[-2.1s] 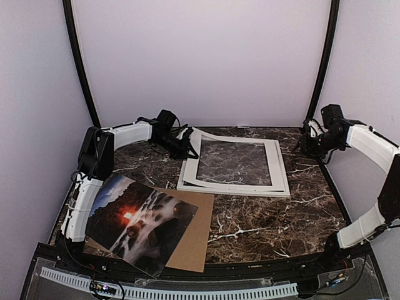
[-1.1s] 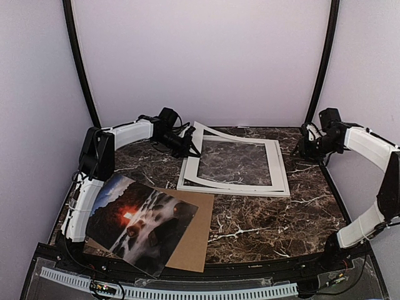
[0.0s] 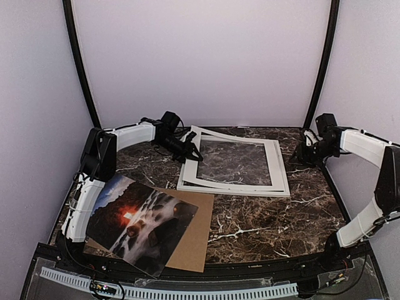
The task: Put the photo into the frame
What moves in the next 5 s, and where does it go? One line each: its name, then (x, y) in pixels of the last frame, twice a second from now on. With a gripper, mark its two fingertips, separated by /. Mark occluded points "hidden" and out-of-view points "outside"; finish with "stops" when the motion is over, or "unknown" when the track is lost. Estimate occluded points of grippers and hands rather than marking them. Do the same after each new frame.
robot's left gripper: (198, 163)/(202, 160) (195, 161)/(199, 157) (195, 158)/(195, 158) (195, 158)/(195, 158) (198, 151)/(198, 151) (199, 157)/(199, 157) (199, 156)/(200, 155) (199, 162)/(201, 160) (198, 164)/(201, 161) (194, 165)/(201, 161) (194, 166)/(201, 162)
robot's right gripper: (290, 161)/(297, 164) (289, 164)/(296, 166) (289, 165)/(296, 167) (288, 165)/(295, 167) (288, 166)/(295, 169) (288, 167)/(295, 169) (288, 167)/(295, 170) (288, 168)/(295, 171) (287, 169)/(294, 172) (286, 171)/(294, 174) (284, 176)/(292, 179)

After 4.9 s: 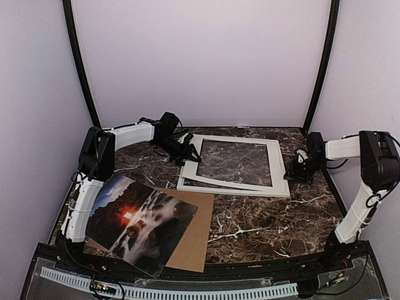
white mat board: (234, 163) (234, 163) (234, 163) (234, 163) (234, 163) (234, 163) (234, 163) (234, 163) (234, 170) (236, 171) (238, 171)
white picture frame: (234, 164) (234, 164) (233, 164) (233, 164) (233, 164) (233, 164) (233, 164) (233, 164) (234, 170) stops
brown backing board: (156, 221) (156, 221) (156, 221) (156, 221) (156, 221) (156, 221) (156, 221) (156, 221) (153, 226) stops
robot's left gripper: (193, 165)/(201, 161) (193, 166)/(201, 162) (191, 167)/(201, 163) (189, 167)/(200, 164) (186, 165)/(198, 163) (178, 161)/(192, 160) (177, 164)/(188, 164) (182, 166)/(186, 166) (182, 171)/(186, 170) (182, 173)/(193, 173) (181, 162)/(195, 162)
robot's right gripper: (285, 177)/(292, 180) (283, 176)/(290, 178) (284, 176)/(287, 177) (283, 176)/(287, 177) (283, 176)/(287, 177) (282, 176)/(287, 177) (282, 176)/(287, 177) (282, 176)/(286, 177) (284, 178)/(287, 179) (283, 160)/(289, 162) (270, 147)/(276, 149)

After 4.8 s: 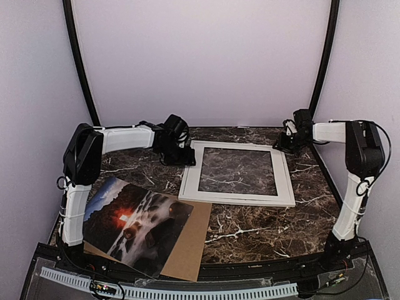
robot's left gripper: (181, 164)/(195, 164) (181, 161)/(195, 162) (182, 159)/(196, 161) (185, 153)/(198, 155) (184, 152)/(198, 155) (184, 152)/(198, 155) (180, 150)/(195, 153) (172, 144)/(190, 148) (136, 154)/(155, 155) (100, 174)/(119, 166) (89, 187)/(106, 176)
robot's right gripper: (273, 147)/(279, 149) (266, 150)/(272, 153) (266, 150)/(272, 152) (260, 140)/(265, 143) (252, 145)/(257, 147) (251, 148)/(256, 150) (251, 148)/(257, 149) (255, 137)/(261, 139) (239, 169)/(246, 170) (193, 207)/(201, 207) (186, 214)/(194, 215)

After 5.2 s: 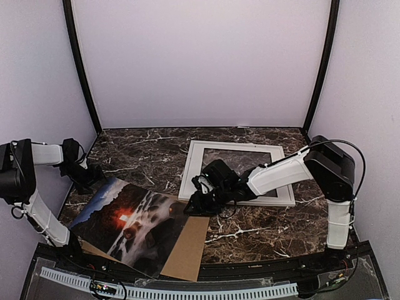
sunset landscape photo: (135, 221) (137, 219) (134, 216) (133, 216) (140, 214) (156, 196) (173, 178) (194, 157) (204, 165) (213, 174) (216, 171)
robot's left gripper: (92, 191)/(107, 181) (100, 190)/(111, 180) (104, 191)/(114, 181) (107, 192)/(116, 182) (108, 193)/(116, 183) (108, 186)/(118, 178) (108, 152)/(120, 145) (132, 123)/(143, 128) (165, 116)/(172, 133) (180, 131)/(183, 149) (182, 140)/(183, 144)
robot's right gripper: (185, 214)/(193, 215) (181, 212)/(188, 214) (178, 209)/(185, 213) (176, 202)/(182, 208) (177, 196)/(180, 202) (182, 192)/(182, 192) (194, 151)/(194, 151) (216, 134)/(216, 134) (223, 145)/(223, 144) (229, 145)/(230, 144) (237, 145)/(237, 144)

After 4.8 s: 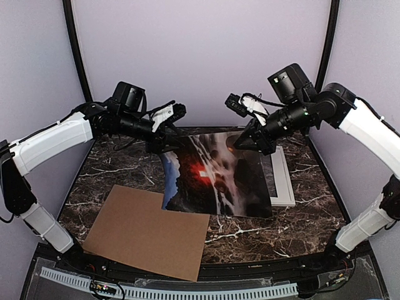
sunset landscape photo: (216, 173) (218, 167) (217, 137) (222, 131) (228, 145) (230, 164) (231, 168) (231, 168) (231, 168) (229, 169) (232, 175)
robot's left gripper: (181, 136)/(183, 147) (185, 146)/(185, 146) (183, 115)/(183, 115) (202, 95)/(202, 96) (218, 160)/(218, 160) (223, 184)/(223, 184) (224, 189)/(224, 189) (224, 190)/(224, 190) (224, 190)/(224, 190) (225, 192)/(225, 192) (219, 185)/(225, 205)
robot's right gripper: (235, 146)/(235, 145) (240, 144)/(240, 143) (260, 129)/(271, 123) (300, 120)/(315, 123) (301, 133)/(315, 139) (285, 155)/(295, 165) (271, 168)/(279, 177) (272, 172)/(281, 182) (272, 175)/(278, 183) (272, 178)/(274, 180) (273, 176)/(274, 176)

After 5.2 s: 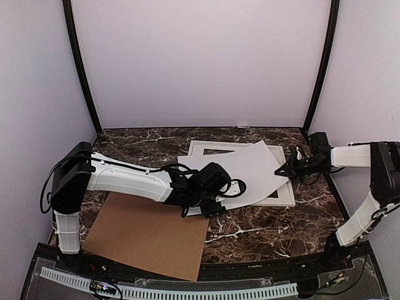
sunset landscape photo: (233, 178) (240, 173) (240, 171) (237, 171) (241, 160) (257, 142) (273, 136) (273, 134) (274, 132) (276, 131) (277, 130)
robot's left gripper: (215, 183)/(222, 207) (206, 170)/(218, 192) (194, 158)/(211, 176) (185, 153)/(203, 165) (180, 150)/(200, 160) (181, 153)/(199, 160) (192, 169)/(208, 174) (193, 177)/(208, 181) (194, 183)/(208, 187) (193, 186)/(207, 191) (195, 179)/(209, 186)
robot's right gripper: (276, 173)/(276, 173) (285, 171)/(285, 172) (286, 171)/(286, 171) (278, 167)/(279, 167) (278, 157)/(278, 158) (295, 129)/(295, 129) (308, 118)/(308, 118) (308, 116)/(308, 116) (309, 113)/(309, 114) (310, 110)/(310, 110) (311, 103)/(311, 103)

